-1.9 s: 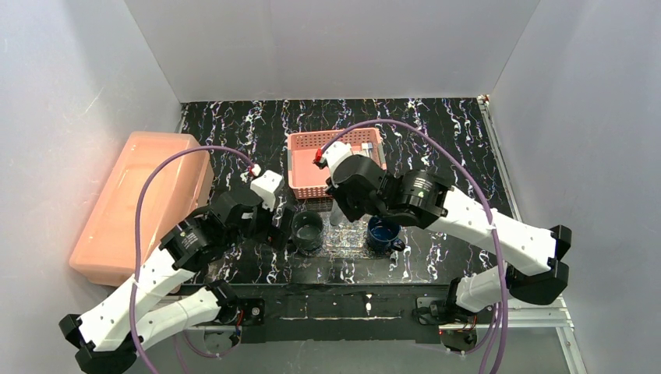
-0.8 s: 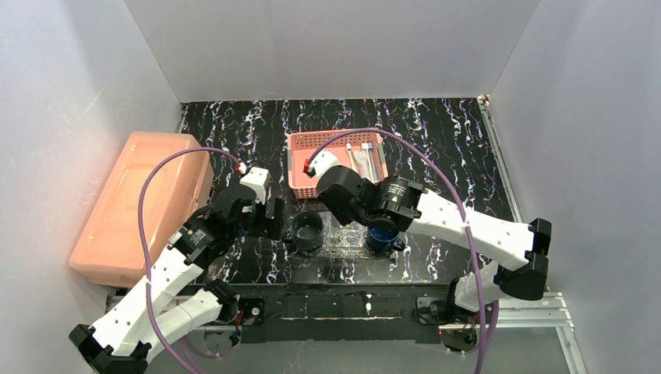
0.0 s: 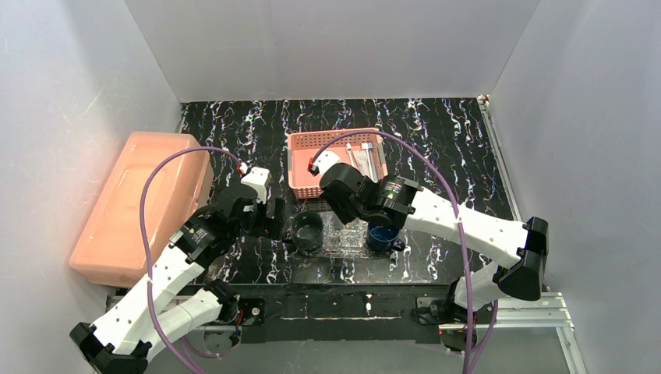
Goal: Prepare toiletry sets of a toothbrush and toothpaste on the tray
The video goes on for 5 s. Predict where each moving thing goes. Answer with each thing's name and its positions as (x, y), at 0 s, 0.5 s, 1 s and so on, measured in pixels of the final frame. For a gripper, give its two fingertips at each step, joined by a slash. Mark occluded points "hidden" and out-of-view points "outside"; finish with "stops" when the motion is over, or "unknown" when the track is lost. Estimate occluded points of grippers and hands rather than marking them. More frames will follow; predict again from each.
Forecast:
robot's right gripper: (339, 206)/(339, 206) (340, 205)/(340, 205) (340, 206)/(340, 206) (337, 209)/(337, 209) (338, 212)/(338, 212) (338, 212)/(339, 211) (331, 213)/(341, 205) (319, 188)/(335, 177) (327, 169)/(343, 159) (342, 164)/(358, 157) (352, 164)/(366, 158)

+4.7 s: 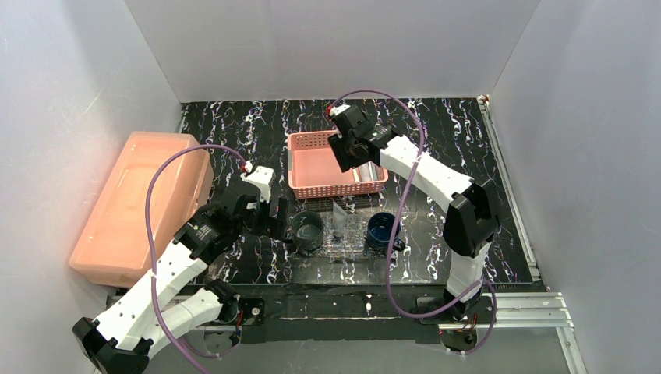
toothpaste tube with red cap: (362, 163) (362, 163) (362, 163) (362, 163) (362, 162) (361, 157) (360, 150) (355, 151) (339, 157) (325, 164) (322, 164)
robot's left gripper: (257, 212)/(286, 222) (256, 211)/(286, 222) (256, 211)/(286, 222) (256, 211)/(286, 222) (256, 211)/(285, 222) (255, 211)/(285, 221) (255, 211)/(284, 221) (255, 211)/(285, 221) (270, 206)/(298, 216) (296, 205)/(317, 213) (314, 201)/(327, 208)
robot's right gripper: (344, 165)/(360, 157) (352, 163)/(366, 158) (355, 167)/(368, 162) (357, 169)/(369, 165) (359, 170)/(367, 167) (362, 167)/(363, 167) (360, 147)/(362, 147) (361, 146)/(363, 145) (352, 149)/(353, 149) (329, 158)/(330, 157) (322, 164)/(323, 163)

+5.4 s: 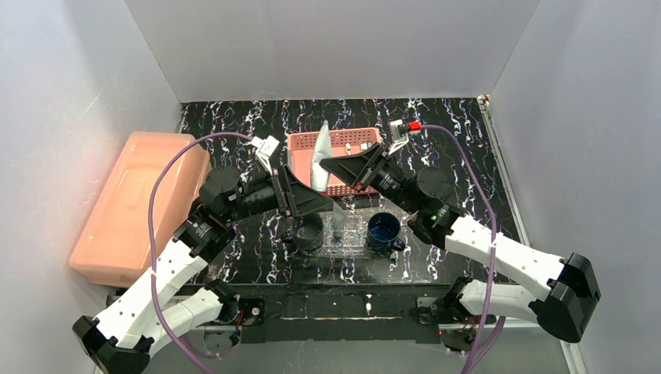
toothpaste tube with red cap: (321, 160) (317, 162) (316, 164) (318, 169) (314, 186) (308, 197) (307, 205) (311, 213) stops
robot's left gripper: (323, 198)/(330, 202) (327, 196)/(329, 200) (328, 197)/(329, 199) (329, 202)/(330, 204) (317, 215)/(321, 218) (303, 225)/(307, 230) (295, 231)/(300, 237) stops
robot's right gripper: (323, 159)/(323, 159) (317, 166)/(317, 166) (316, 166)/(316, 166) (320, 169)/(324, 166) (319, 169)/(331, 163) (319, 175)/(336, 168) (316, 180)/(330, 174) (312, 193)/(324, 189) (314, 206)/(321, 204) (316, 209)/(320, 208) (318, 211)/(318, 211)

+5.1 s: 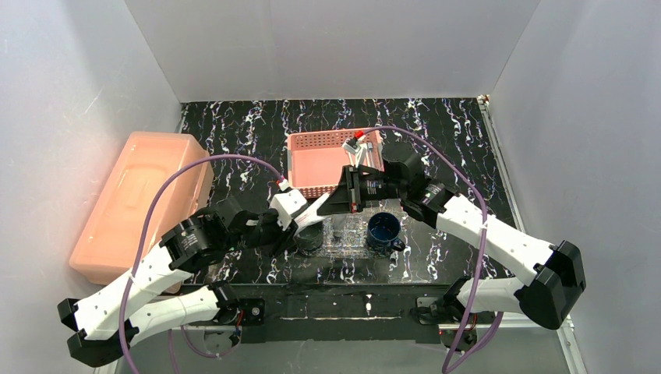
toothpaste tube with red cap: (310, 215) (311, 219) (325, 212) (356, 197) (374, 200) (363, 209) (352, 211) stops
robot's left gripper: (292, 233)/(296, 240) (288, 222)/(304, 248) (288, 219)/(307, 247) (289, 220)/(310, 245) (282, 217)/(305, 239) (276, 213)/(301, 234) stops
robot's right gripper: (318, 211)/(318, 211) (325, 213)/(325, 213) (340, 202)/(340, 202) (371, 187)/(371, 187) (378, 195)/(379, 195) (365, 204)/(365, 204) (360, 204)/(360, 204) (354, 204)/(354, 204) (352, 202)/(352, 202) (352, 203)/(353, 203) (357, 209)/(357, 209)

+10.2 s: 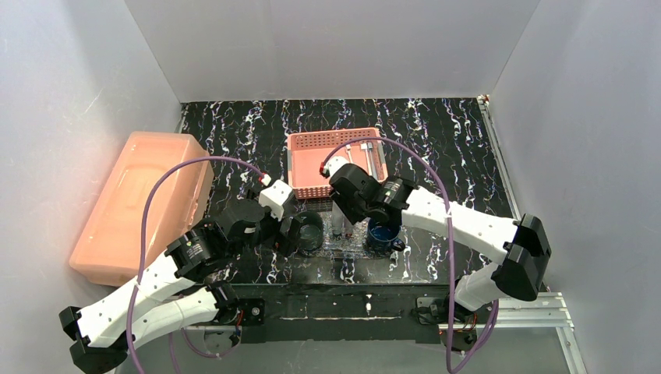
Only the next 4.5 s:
white toothbrush: (352, 163) hidden hidden (352, 163) (352, 163) (352, 163) (352, 163) (351, 165) (349, 156) (349, 139)
robot's right gripper: (348, 212)/(356, 205) (343, 187)/(356, 178) (342, 172)/(357, 163) (335, 169)/(355, 159) (339, 167)/(358, 159) (341, 169)/(360, 163) (343, 169)/(353, 166) (349, 167)/(350, 167) (350, 168)/(351, 168) (348, 141)/(349, 140)

